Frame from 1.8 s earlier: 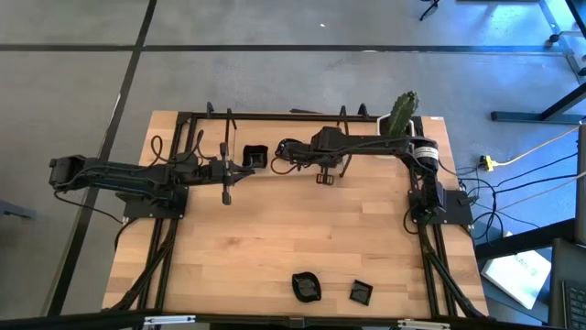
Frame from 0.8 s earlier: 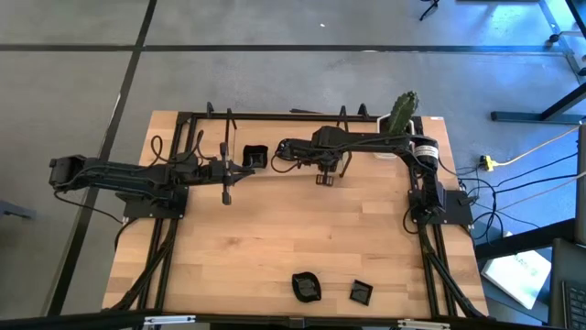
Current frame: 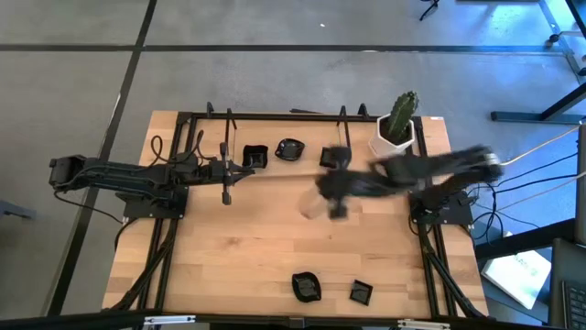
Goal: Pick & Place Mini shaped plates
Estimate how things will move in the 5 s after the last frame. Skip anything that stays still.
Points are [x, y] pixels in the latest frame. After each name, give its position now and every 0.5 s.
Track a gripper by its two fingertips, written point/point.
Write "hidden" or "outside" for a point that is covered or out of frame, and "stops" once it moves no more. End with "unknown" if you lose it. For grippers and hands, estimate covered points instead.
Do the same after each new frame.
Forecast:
black leaf-shaped mini plate: [307, 287] [307, 287] [307, 287] [307, 287] [307, 287] [307, 287] [307, 287] [307, 287] [307, 287] [307, 279] [307, 272]
robot's left gripper: [255, 171]/[255, 171] [255, 171]/[255, 171] [255, 173]/[255, 173] [259, 189]/[259, 190] [277, 252]/[276, 253] [316, 266]/[312, 273] [309, 268]/[304, 277] [306, 269]/[303, 279] [309, 270]/[306, 279] [307, 270]/[304, 278] [306, 273]/[306, 273]
robot's right gripper: [314, 173]/[315, 171] [346, 232]/[346, 232] [355, 254]/[354, 253] [359, 230]/[359, 230] [358, 225]/[358, 225] [359, 229]/[358, 227] stops

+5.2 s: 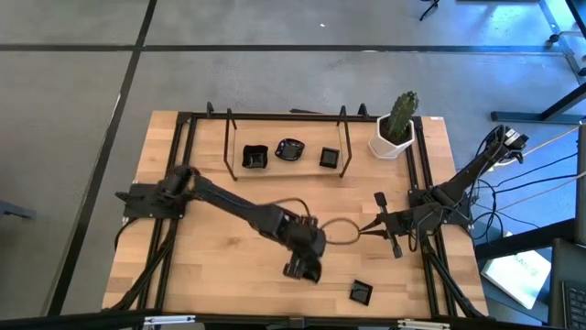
black leaf-shaped mini plate: [308, 269] [301, 212] [293, 156] [292, 148] [291, 151] [291, 152] [291, 152] [291, 152] [291, 153] [291, 153] hidden
robot's left gripper: [311, 260]/[311, 260] [301, 153]/[301, 153] [289, 136]/[289, 136] [286, 138]/[286, 138] [283, 143]/[283, 144] [280, 139]/[285, 145] [287, 138]/[291, 146] [283, 127]/[286, 134] [291, 128]/[291, 128] [288, 140]/[288, 140] [287, 144]/[287, 144]

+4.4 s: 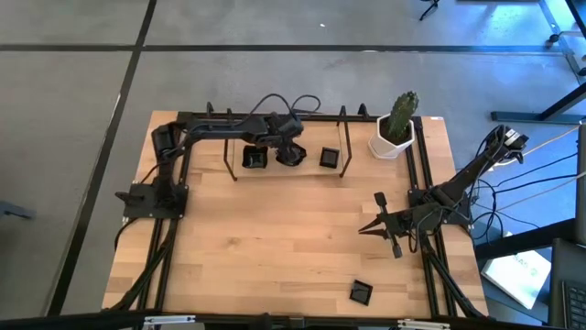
robot's left gripper: [288, 139]/[288, 139] [287, 145]/[287, 145] [298, 155]/[298, 155] [300, 176]/[300, 176] [302, 175]/[302, 175] [294, 184]/[294, 184] [243, 174]/[243, 174] [243, 178]/[243, 178] stops
robot's right gripper: [360, 232]/[359, 231] [360, 233]/[359, 231] [360, 232]/[359, 231] [360, 232]/[359, 231] [360, 233]/[359, 231] [360, 233]/[359, 232] [357, 234]/[357, 232] [357, 243]/[356, 242] [349, 249]/[349, 249] [349, 272]/[348, 271] [350, 299]/[350, 298]

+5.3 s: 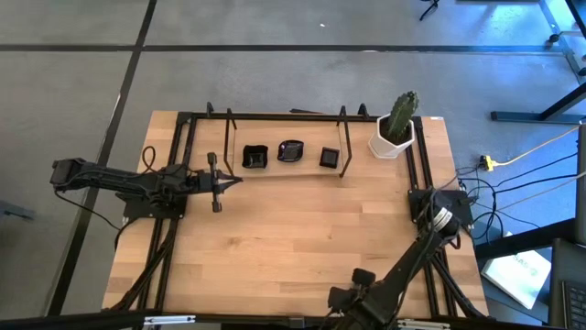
black square mini plate: hidden hidden [361, 292] [361, 292] [361, 292] [361, 290] [357, 279] [339, 251] [323, 218] [326, 190] [329, 161]
robot's right gripper: [352, 306]/[352, 304] [357, 313]/[360, 304] [358, 310]/[360, 301] [357, 311]/[357, 301] [362, 308]/[362, 298] [360, 301]/[361, 296] [361, 292]/[361, 292] [343, 265]/[343, 265] [314, 215]/[314, 215] [317, 172]/[317, 172] [324, 160]/[324, 160]

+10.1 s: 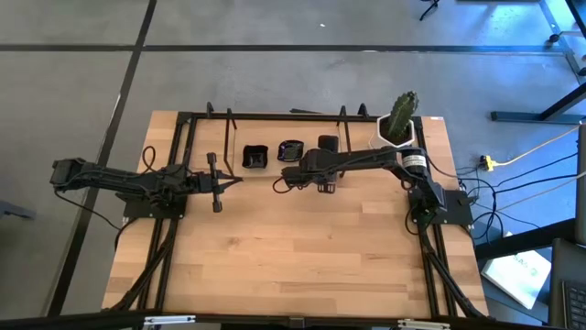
robot's left gripper: [243, 179]/[243, 179] [243, 179]/[243, 179] [243, 179]/[243, 180] [243, 180]/[243, 180] [243, 180]/[243, 180] [243, 180]/[243, 180] [242, 173]/[242, 173] [240, 190]/[240, 190] [236, 190]/[236, 191] [235, 183]/[235, 183] [232, 186]/[232, 186]
robot's right gripper: [332, 159]/[332, 159] [333, 158]/[333, 156] [326, 172]/[326, 164] [329, 174]/[328, 164] [330, 170]/[330, 160] [319, 174]/[319, 164] [326, 187]/[326, 182] [343, 202]/[343, 201] [356, 191]/[356, 191] [366, 188]/[366, 188] [368, 191]/[368, 191]

